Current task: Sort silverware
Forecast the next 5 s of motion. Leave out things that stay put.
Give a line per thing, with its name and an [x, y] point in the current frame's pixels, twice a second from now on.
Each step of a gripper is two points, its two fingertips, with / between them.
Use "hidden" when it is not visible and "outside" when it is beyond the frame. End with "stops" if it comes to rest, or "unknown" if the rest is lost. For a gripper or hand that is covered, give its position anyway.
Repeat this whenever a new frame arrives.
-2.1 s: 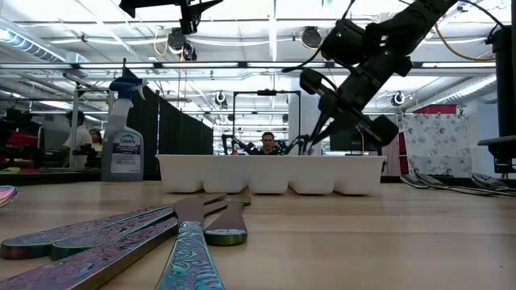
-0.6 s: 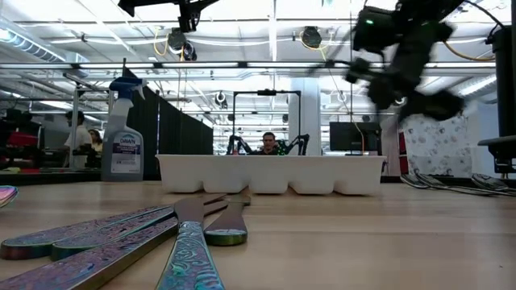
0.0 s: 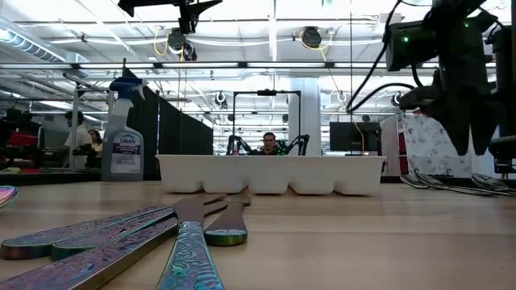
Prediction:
silver spoon: [450, 185] [449, 185] [447, 185] [444, 185] [438, 179] [407, 146] [370, 132] [324, 146] [297, 155] hidden hidden
robot's right gripper: [466, 156]/[480, 156] [463, 189]/[482, 190] [460, 191]/[477, 192] [439, 178]/[455, 179] [440, 192]/[452, 191] [437, 176]/[437, 176] [337, 112]/[337, 112] [302, 138]/[302, 138] [297, 167]/[298, 168] [302, 136]/[312, 141] [399, 148]/[414, 146]

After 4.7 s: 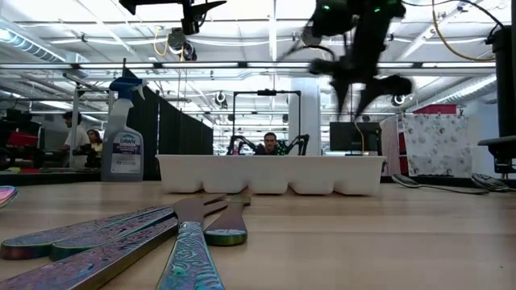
silver spoon: [430, 185] [430, 185] [430, 185] [430, 185] [413, 180] [371, 168] [329, 156] [304, 149] hidden hidden hidden
robot's left gripper: outside [226, 1]/outside [226, 2]/outside [227, 5]/outside [226, 8]/outside [226, 8]/outside [226, 8]/outside [226, 6]/outside [224, 0]/outside outside [222, 10]/outside
robot's right gripper: [345, 123]/[356, 125] [414, 168]/[432, 165] [410, 172]/[426, 172] [412, 186]/[427, 184] [426, 193]/[429, 192] [388, 168]/[388, 168] [318, 126]/[318, 126] [306, 166]/[306, 166] [297, 144]/[308, 150] [438, 124]/[455, 123] [479, 142]/[501, 140]

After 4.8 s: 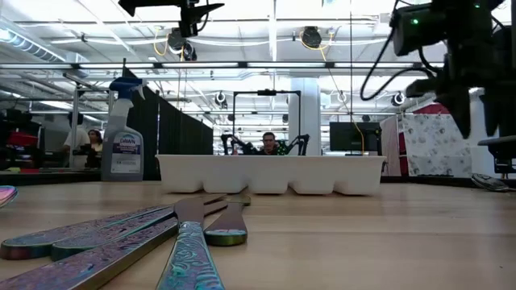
robot's left gripper: [224, 3]/outside [223, 17]/outside [224, 20]/outside [224, 22]/outside [224, 22]/outside [224, 22]/outside [224, 21]/outside [223, 18]/outside stops
robot's right gripper: [473, 138]/[494, 137] [463, 143]/[482, 142] [477, 151]/[488, 148] [492, 170]/[500, 165] [477, 180]/[486, 176] [477, 179]/[486, 176] [470, 170]/[471, 170] [501, 172]/[501, 172] [500, 177]/[500, 177] [455, 170]/[455, 170] [474, 178]/[474, 178]

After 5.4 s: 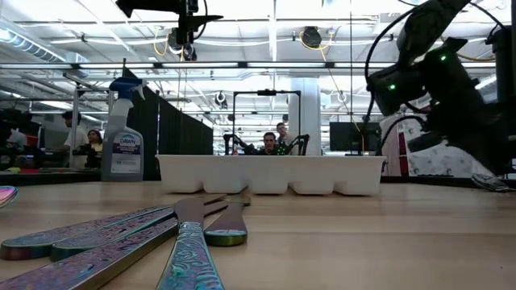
robot's right gripper: [508, 174]/[508, 174] outside outside outside outside outside outside [454, 159]/[454, 159] [341, 122]/[341, 122] [361, 118]/[361, 118] [453, 157]/[453, 157]

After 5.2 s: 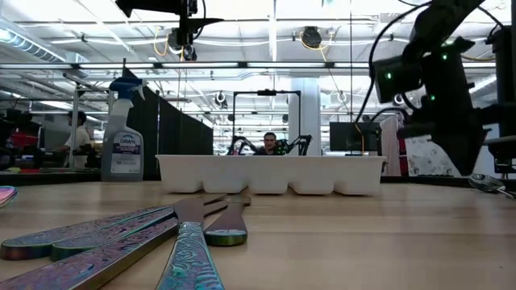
silver spoon: [493, 185] [493, 185] [474, 181] [456, 182] [445, 188] [445, 188] [445, 188] [424, 173] [372, 137] [322, 124] [297, 155]
robot's right gripper: [469, 176]/[469, 176] [482, 183]/[482, 183] [480, 192]/[480, 192] [426, 184]/[426, 184] [431, 170]/[433, 170] [414, 184]/[433, 183] [431, 182]/[451, 182] [447, 194]/[453, 194] [402, 155]/[403, 155] [319, 130]/[319, 130] [295, 159]/[296, 159]

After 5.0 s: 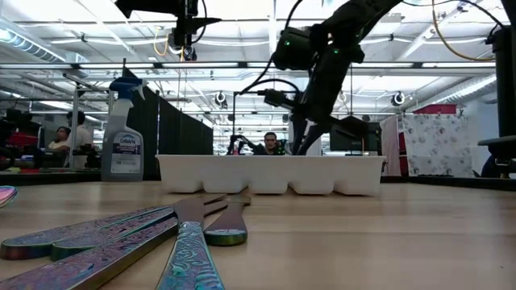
robot's left gripper: [221, 17]/outside [219, 15]/outside [159, 26]/outside [79, 27]/[120, 6] outside/[45, 37] outside outside outside outside outside outside
robot's right gripper: [295, 159]/[296, 159] [297, 151]/[306, 154] [309, 90]/[315, 95] [324, 94]/[329, 98] [328, 95]/[333, 100] [327, 95]/[333, 100] [326, 92]/[331, 97] [324, 89]/[329, 95] stops

